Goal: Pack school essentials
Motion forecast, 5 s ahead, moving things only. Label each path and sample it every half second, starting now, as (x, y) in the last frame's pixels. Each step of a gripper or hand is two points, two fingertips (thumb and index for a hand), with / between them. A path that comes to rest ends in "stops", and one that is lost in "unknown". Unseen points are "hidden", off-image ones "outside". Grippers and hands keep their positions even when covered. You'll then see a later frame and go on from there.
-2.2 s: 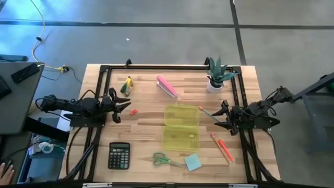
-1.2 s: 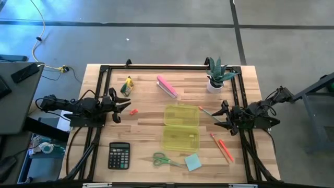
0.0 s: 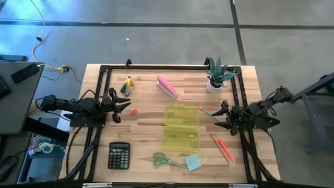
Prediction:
robot's right gripper: (214, 123)/(212, 116) (214, 123)/(212, 116) (214, 123)/(212, 116) (214, 122)/(212, 115) (213, 113)/(213, 106) (217, 105)/(217, 98) (213, 107)/(214, 101) (214, 103)/(216, 97) (219, 105)/(223, 101) (216, 112)/(221, 107) (213, 110)/(217, 105)

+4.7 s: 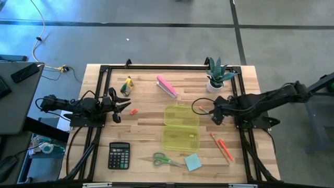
teal pencil with orange cap eraser: (212, 115) (212, 115) (212, 115) (212, 115) (212, 115) (212, 115) (212, 114) (213, 115) (208, 115) (198, 118) (188, 128)
robot's right gripper: (214, 113)/(218, 108) (209, 108)/(213, 103) (204, 110)/(208, 105) (202, 112)/(206, 107) (201, 111)/(205, 106) (202, 110)/(203, 108) (203, 110)/(204, 110) (205, 110)/(205, 110) (201, 108)/(201, 108) (186, 112)/(186, 111) (180, 122)/(180, 122)

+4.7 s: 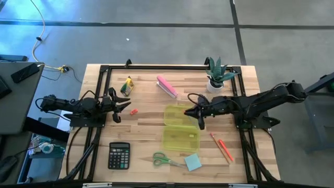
teal pencil with orange cap eraser: (193, 121) (185, 133) (184, 136) (184, 137) (182, 133) stops
hand on the right: outside outside outside (327, 79)/(323, 77) (310, 48)/(307, 47) outside outside outside outside outside outside
robot's left gripper: (131, 100)/(131, 103) (130, 99)/(131, 102) (130, 99)/(131, 102) (130, 99)/(131, 102) (130, 99)/(131, 102) (129, 94)/(131, 99) (124, 86)/(127, 92) (128, 90)/(131, 95) (131, 99)/(134, 104) (131, 104)/(134, 109) (131, 106)/(134, 111)
robot's right gripper: (184, 114)/(184, 114) (176, 128)/(176, 127) (173, 136)/(173, 136) (174, 138)/(174, 138) (175, 140)/(174, 135) (177, 127)/(177, 123) (191, 106)/(192, 101) (199, 103)/(201, 99) stops

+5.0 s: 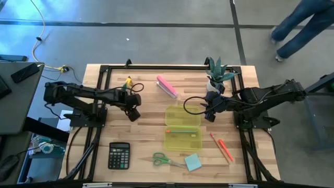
small red eraser: hidden hidden hidden hidden hidden hidden (159, 118) (167, 125) (171, 132) (173, 134) (174, 134)
robot's left gripper: (131, 106)/(134, 111) (131, 108)/(134, 112) (131, 109)/(134, 114) (133, 111)/(134, 114) (134, 111)/(135, 113) (141, 111)/(141, 113) (157, 116)/(158, 119) (168, 125)/(168, 127) (172, 133)/(172, 136) (171, 130)/(170, 135) (170, 125)/(169, 132)

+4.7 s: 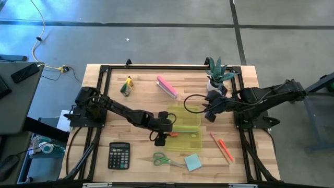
red-orange pen: (226, 150) (226, 150) (226, 150) (226, 150) (226, 150) (226, 150) (226, 150) (226, 150) (226, 150) (228, 148) (230, 144)
robot's left gripper: (171, 129)/(171, 135) (168, 122)/(167, 128) (156, 117)/(156, 123) stops
robot's right gripper: (203, 104)/(205, 100) (206, 110)/(208, 107) (208, 123)/(210, 120) (211, 134)/(213, 131) (213, 133)/(216, 130) (211, 132)/(214, 129) (212, 136)/(215, 131) (211, 137)/(214, 132) (212, 138)/(215, 133) (212, 137)/(213, 137) (210, 134)/(210, 134)

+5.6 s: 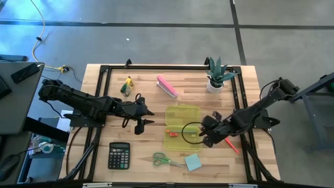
orange pencil with red cap eraser: (213, 136) (195, 127) (189, 134) (189, 136) (186, 138) stops
robot's right gripper: (201, 129)/(201, 129) (182, 121)/(182, 121) (177, 129)/(177, 129) (177, 131)/(177, 130) (177, 132)/(178, 128) (181, 131)/(183, 127) (201, 127)/(203, 123) (217, 128)/(219, 125) (223, 138)/(226, 135) (222, 139)/(225, 136) (223, 137)/(223, 137)

